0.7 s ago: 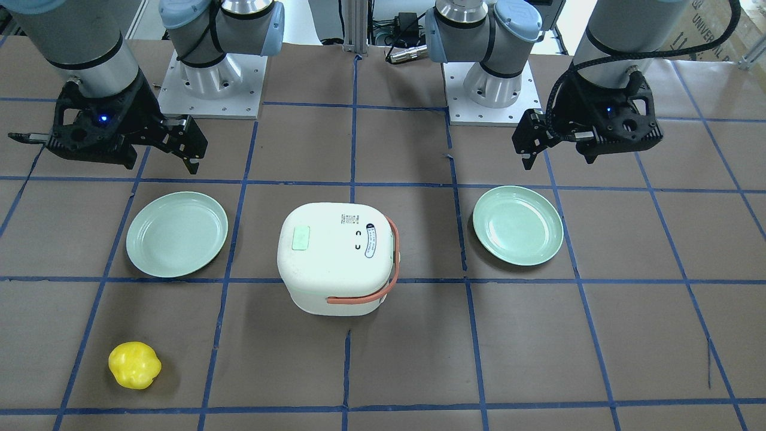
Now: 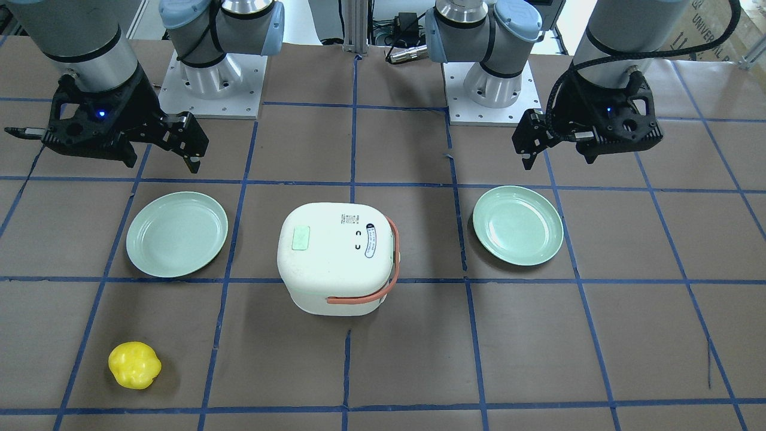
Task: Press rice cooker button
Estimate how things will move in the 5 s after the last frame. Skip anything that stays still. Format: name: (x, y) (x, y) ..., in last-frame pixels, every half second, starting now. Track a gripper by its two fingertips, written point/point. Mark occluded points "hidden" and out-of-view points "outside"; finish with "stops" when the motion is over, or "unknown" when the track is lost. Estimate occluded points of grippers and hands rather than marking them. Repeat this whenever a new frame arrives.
robot's right gripper: (195, 169)/(136, 163) (232, 165)/(176, 160) (288, 188)/(234, 184) (305, 218)/(294, 218) (302, 236)/(301, 236) (294, 240)/(293, 240) (295, 241)/(295, 241) (298, 240)/(298, 240) (298, 239)/(298, 239) (301, 223)/(284, 221) (276, 203)/(223, 196)

